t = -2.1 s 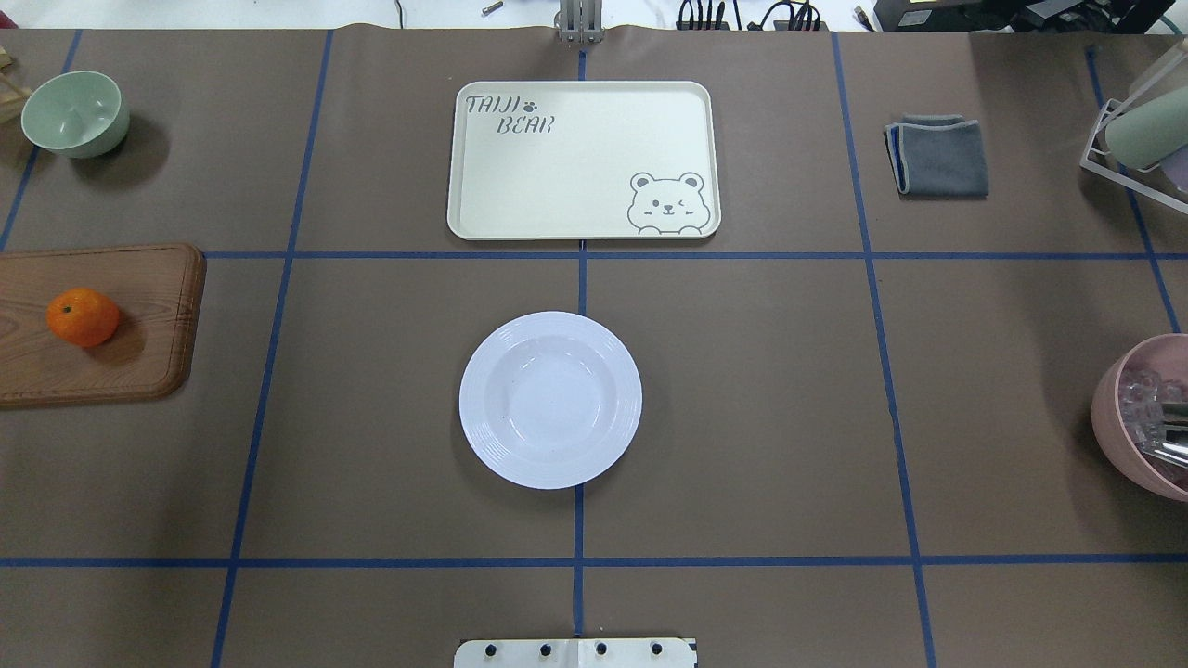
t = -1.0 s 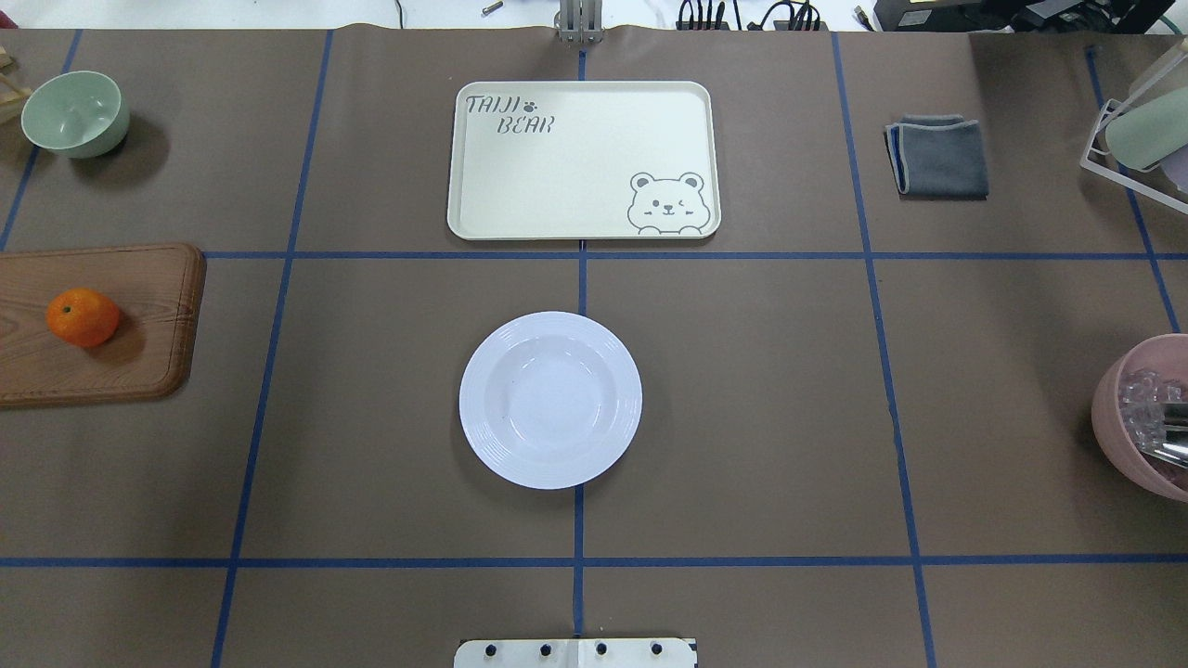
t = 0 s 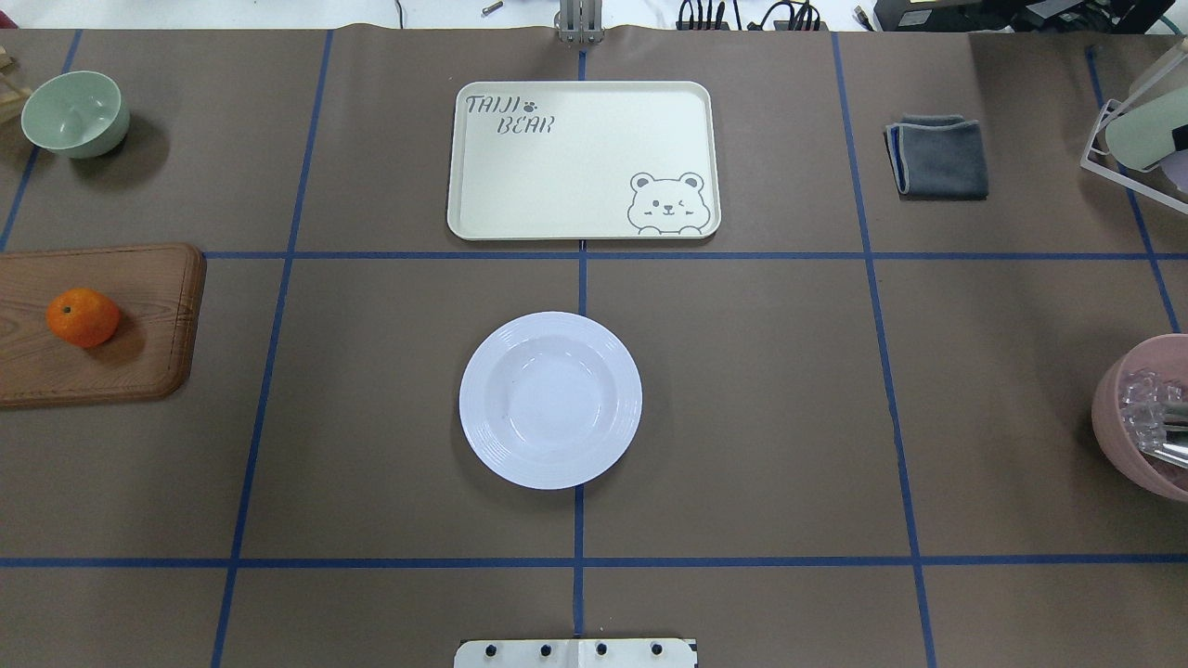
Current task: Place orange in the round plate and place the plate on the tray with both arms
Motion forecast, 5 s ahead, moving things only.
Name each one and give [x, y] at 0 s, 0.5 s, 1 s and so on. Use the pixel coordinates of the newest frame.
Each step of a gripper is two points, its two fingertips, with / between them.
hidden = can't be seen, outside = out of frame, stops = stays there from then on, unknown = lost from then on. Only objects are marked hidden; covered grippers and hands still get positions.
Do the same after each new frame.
orange: [84, 317] [84, 317] [84, 317] [84, 317] [84, 317] [94, 305] [109, 289] [198, 295] [370, 327] [514, 355] [543, 368]
robot's left gripper: outside outside/[38, 229] [59, 299]/[120, 312] [65, 311]/[127, 324] [81, 305]/[140, 317] [88, 309]/[138, 321] [111, 295]/[154, 305] [177, 220]/[232, 225] [373, 269]/[432, 265] [497, 355]/[552, 348] [527, 373]/[585, 366]
robot's right gripper: [1175, 140]/outside [996, 192]/[1074, 199] [932, 259]/[1010, 270] [926, 266]/[1003, 277] [924, 269]/[1001, 279] [921, 271]/[998, 280] [907, 272]/[984, 280] [837, 272]/[906, 294] [803, 269]/[864, 303] [793, 270]/[851, 305] [790, 274]/[848, 308]

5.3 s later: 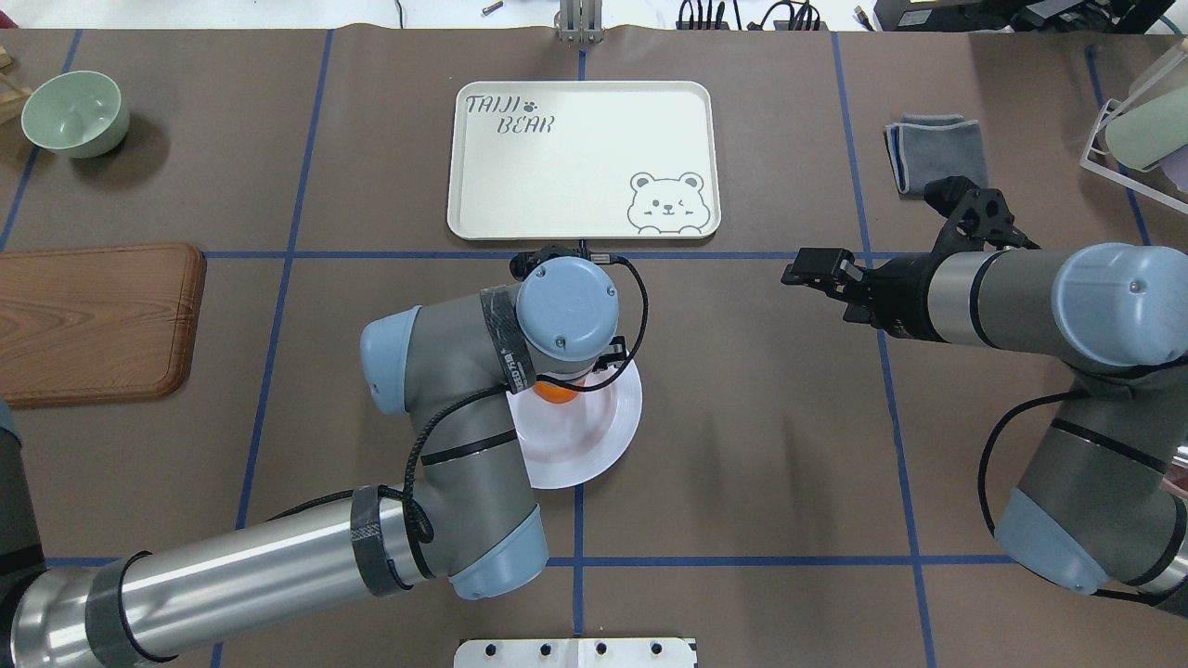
orange: [557, 375] [557, 374] [557, 374] [557, 373] [557, 373] [557, 373] [557, 372] [555, 369] [552, 364] [549, 360] [543, 351]
white round plate: [551, 399] [551, 399] [551, 399] [551, 399] [551, 399] [551, 399] [550, 399] [548, 396] [546, 391] [543, 386] [536, 376]
robot's left gripper: [527, 369]/[595, 362] [406, 284]/[483, 286] [160, 174]/[238, 194] outside/[34, 171] outside outside stops
robot's right gripper: [788, 277]/[846, 311] [769, 281]/[823, 323] [710, 325]/[755, 375] [677, 373]/[720, 422] [642, 412]/[678, 462] [615, 442]/[639, 474] [602, 448]/[618, 469] [600, 438]/[608, 449] [596, 426]/[608, 443] [593, 411]/[610, 435] [589, 408]/[598, 421]

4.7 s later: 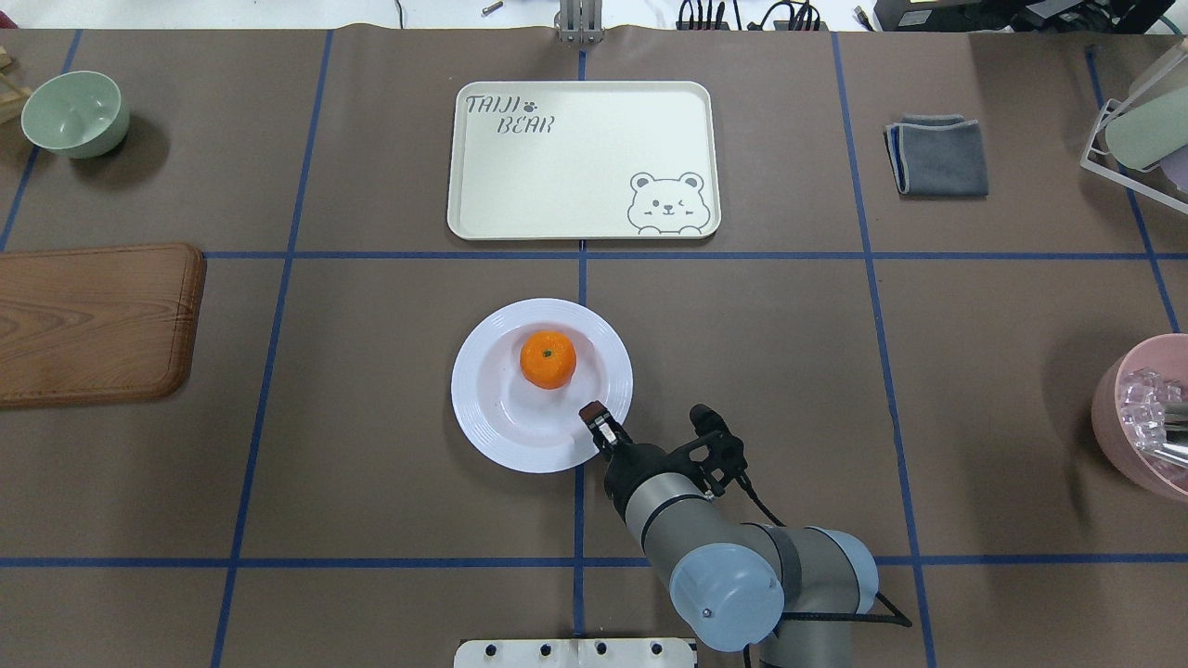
orange: [548, 358] [540, 346] [536, 321] [539, 264] [559, 201] [570, 146] [578, 112] [576, 122] stops
white round plate: [542, 384] [533, 371] [528, 345] [532, 288] [550, 225] [558, 164] [564, 125] [564, 136] stops
robot's right gripper: [589, 407]/[605, 430] [590, 409]/[596, 418] [579, 384]/[582, 388] [579, 349]/[580, 352] [600, 258]/[601, 261] [598, 183]/[598, 186] [595, 153]/[596, 156] [583, 183]/[598, 215] [618, 247]/[674, 274] [721, 249]/[789, 247] [889, 223]/[958, 201]

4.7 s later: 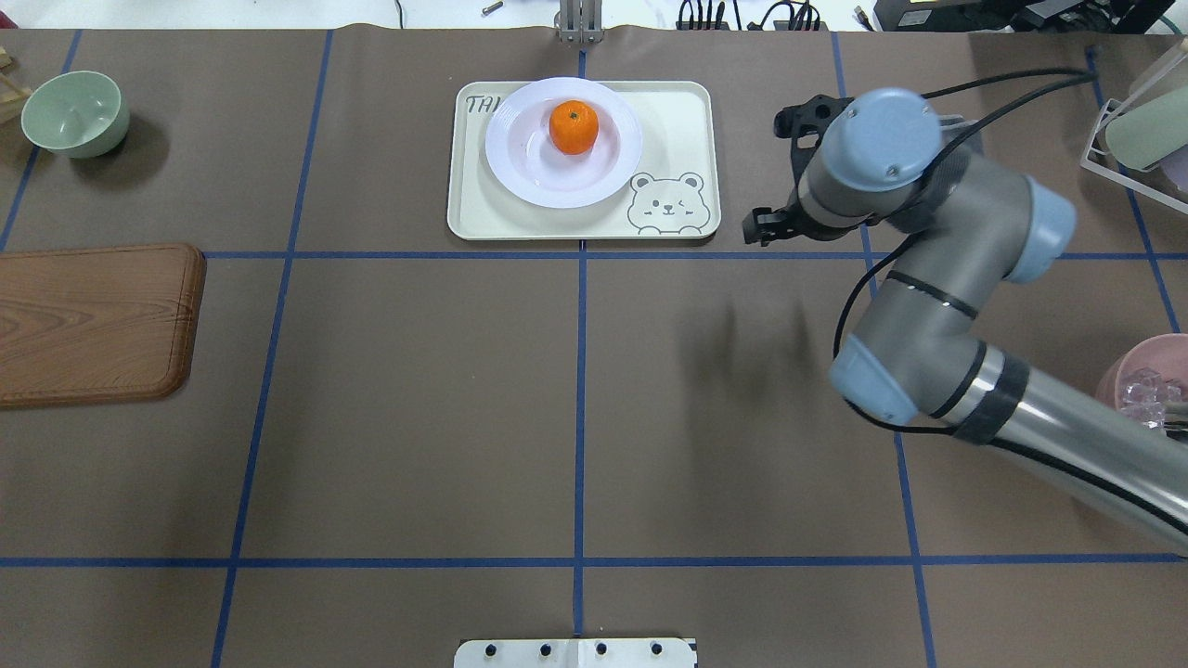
robot's right gripper: [772, 240]/[841, 229] [963, 216]/[1031, 190] [1175, 215]/outside outside outside outside outside outside stops

